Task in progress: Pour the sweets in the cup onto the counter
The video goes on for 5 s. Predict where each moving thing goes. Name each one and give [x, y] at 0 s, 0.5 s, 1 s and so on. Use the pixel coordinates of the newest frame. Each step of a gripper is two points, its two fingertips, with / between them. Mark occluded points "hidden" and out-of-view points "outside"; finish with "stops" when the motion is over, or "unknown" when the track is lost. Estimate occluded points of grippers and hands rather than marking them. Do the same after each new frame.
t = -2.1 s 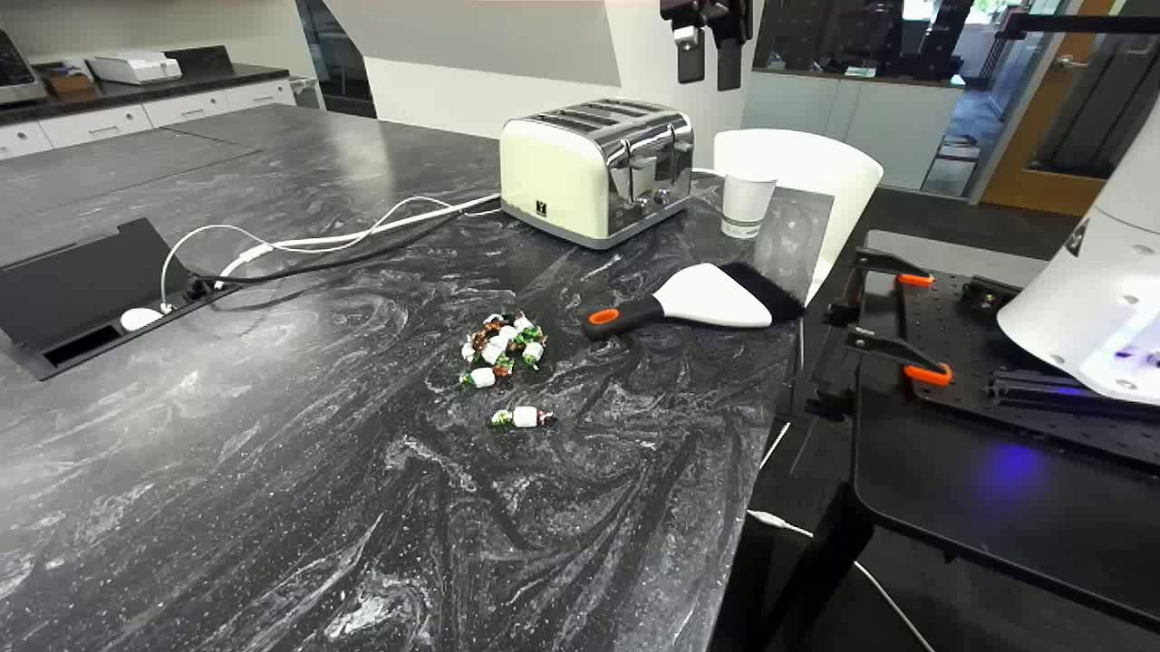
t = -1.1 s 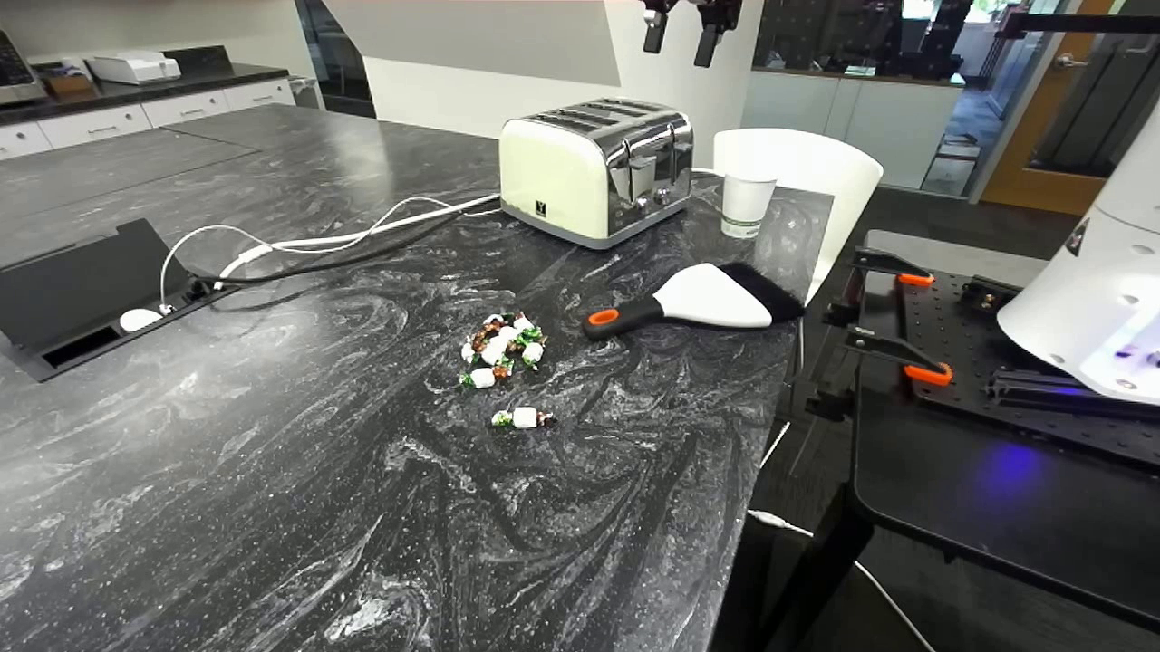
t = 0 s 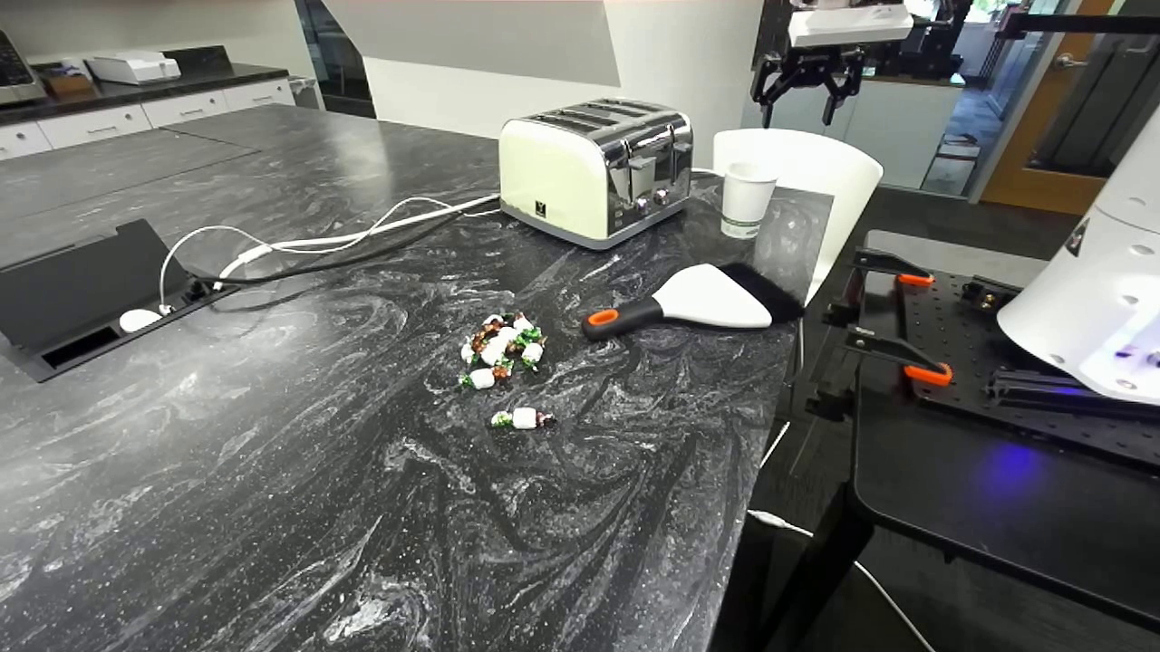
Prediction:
white paper cup: [747, 201] [747, 201] [747, 201] [747, 201] [743, 176] [738, 149] [733, 117] [683, 72] [585, 88] [521, 122] [503, 134]
wrapped sweet: hidden hidden hidden hidden hidden hidden hidden hidden hidden [535, 133] [516, 147]
gripper: [822, 121]/[767, 125] [834, 146]/[777, 150] [819, 171]/[762, 170] [799, 195]/[757, 192] [769, 197]/[759, 196] [755, 175]/[754, 175] [761, 108]/[759, 108] [713, 45]/[711, 45] [604, 69]/[602, 70] [517, 116]/[516, 118] [519, 115]/[517, 117]

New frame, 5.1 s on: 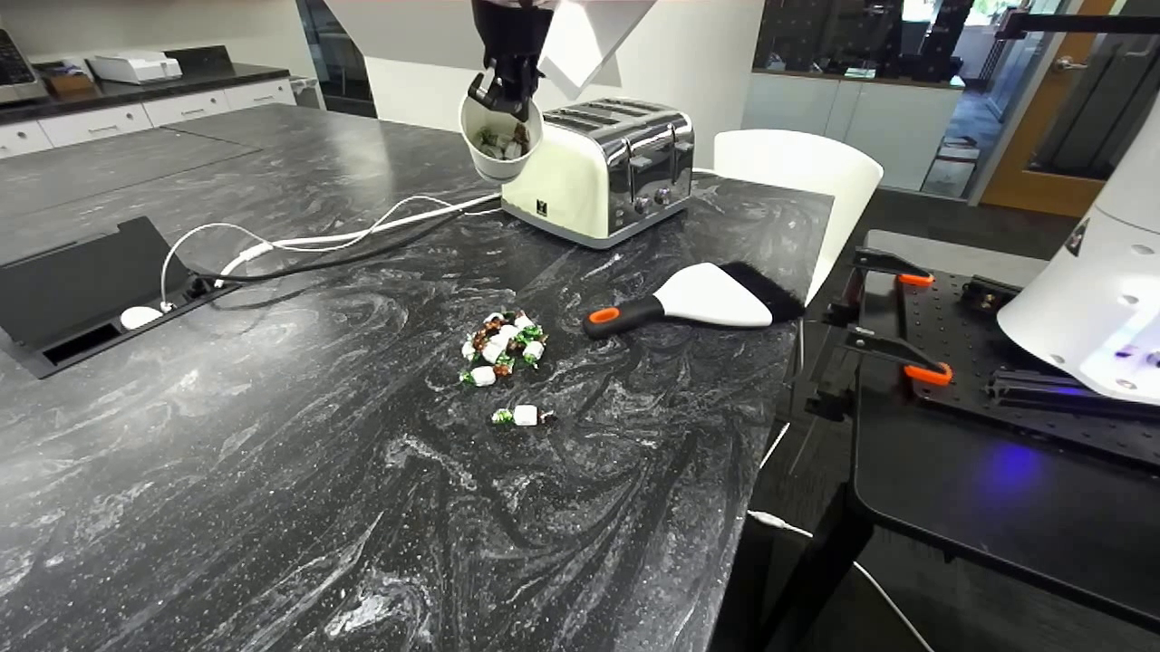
white paper cup: [500, 136] [497, 141] hidden hidden hidden hidden hidden [399, 120] [392, 113] [382, 106] [377, 101]
gripper: [519, 116]/[518, 117] [512, 121]/[511, 123] [499, 136]/[498, 139] [472, 149]/[472, 151] [444, 146]/[444, 148] [419, 133]/[419, 135] [408, 120]/[408, 122] [394, 107]/[395, 110] [385, 95]/[385, 98] [379, 89]/[380, 92] [349, 44]/[349, 47]

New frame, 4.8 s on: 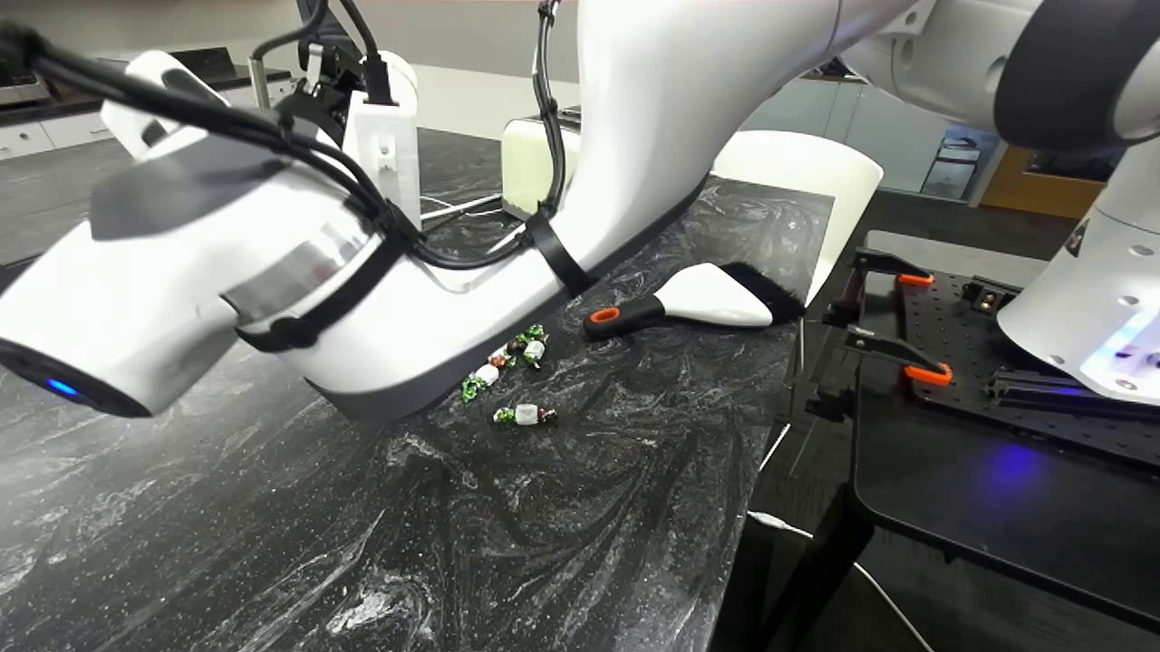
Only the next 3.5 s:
white paper cup: [377, 101] hidden [300, 10] [298, 57] [368, 147] [426, 175] [484, 204] [538, 230]
gripper: [370, 81]/[370, 84] outside outside [324, 32]/[323, 33] [400, 134]/[398, 134] [517, 205]/[515, 206] [556, 221]/[555, 222] [564, 201]/[539, 204]

